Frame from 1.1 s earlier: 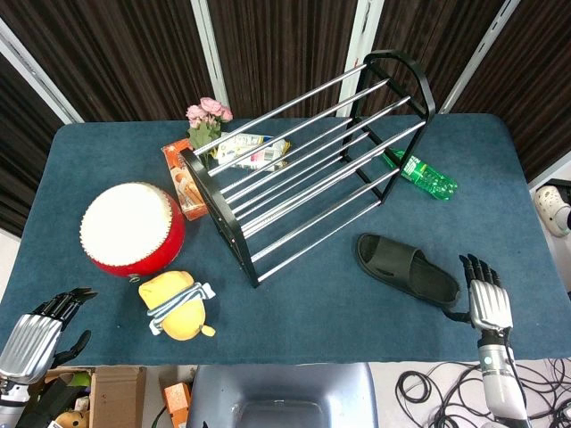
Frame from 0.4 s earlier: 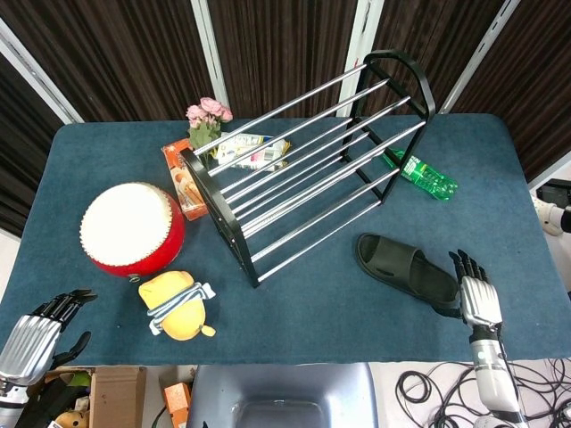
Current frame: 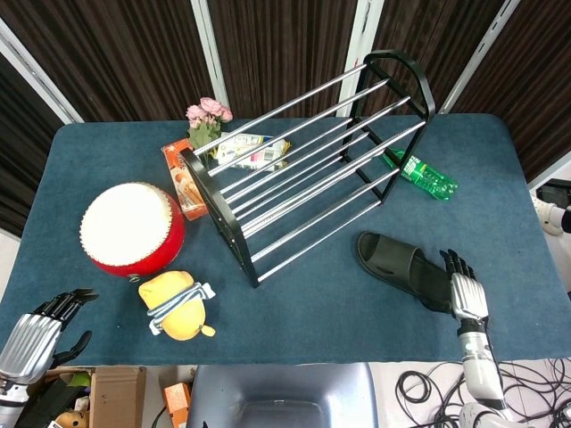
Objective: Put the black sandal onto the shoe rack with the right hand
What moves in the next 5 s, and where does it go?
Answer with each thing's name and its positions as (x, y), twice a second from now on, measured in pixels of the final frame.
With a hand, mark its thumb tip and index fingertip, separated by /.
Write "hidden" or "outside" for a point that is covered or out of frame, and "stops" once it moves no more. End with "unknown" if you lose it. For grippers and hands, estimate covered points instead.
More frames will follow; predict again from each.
black sandal: (409, 268) (404, 262) (404, 260) (390, 260) (365, 240) (340, 221) (331, 213) (330, 208) stops
right robot hand: (420, 298)/(441, 251) (416, 292)/(433, 249) (415, 289)/(432, 259) (405, 290)/(420, 258) (382, 270)/(397, 239) (357, 248)/(372, 219) (347, 240)/(363, 210) (345, 235)/(362, 205) (346, 233)/(364, 200) (350, 254)/(364, 212) (405, 308)/(406, 256)

